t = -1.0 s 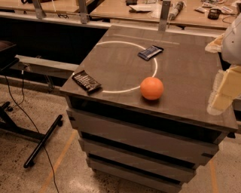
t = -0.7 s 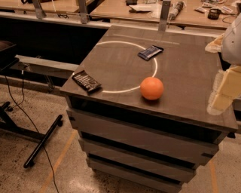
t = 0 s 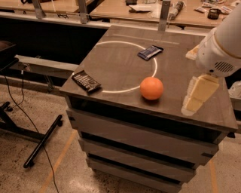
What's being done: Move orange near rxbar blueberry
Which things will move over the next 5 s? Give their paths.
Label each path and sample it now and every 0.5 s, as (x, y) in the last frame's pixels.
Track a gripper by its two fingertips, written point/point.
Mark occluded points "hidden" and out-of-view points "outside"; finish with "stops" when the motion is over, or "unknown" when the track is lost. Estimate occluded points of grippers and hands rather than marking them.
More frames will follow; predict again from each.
orange: (152, 89) (152, 89) (152, 89) (149, 89) (147, 84) (149, 76) (158, 68) (166, 60) (172, 54) (174, 49) (174, 47)
robot gripper: (186, 113)/(187, 56) (169, 114)/(172, 64) (156, 113)/(161, 71) (150, 104)/(154, 79) (147, 96)/(151, 76) (149, 88)/(152, 69) (156, 80)/(159, 62) (164, 72)/(167, 55) (169, 66)/(172, 49) (170, 61)/(173, 45) (169, 59)/(172, 43)

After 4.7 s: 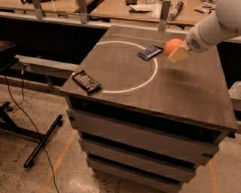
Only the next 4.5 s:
orange: (175, 49) (174, 47) (172, 46) (168, 46) (165, 46) (163, 47) (161, 48) stops
robot gripper: (170, 61)/(173, 44) (169, 58)/(172, 43) (166, 57)/(169, 42) (163, 57)/(166, 43) (160, 57)/(163, 43) (158, 57)/(161, 44) (156, 58)/(159, 45) (152, 62)/(161, 40) (156, 62)/(165, 41) (163, 61)/(173, 41)

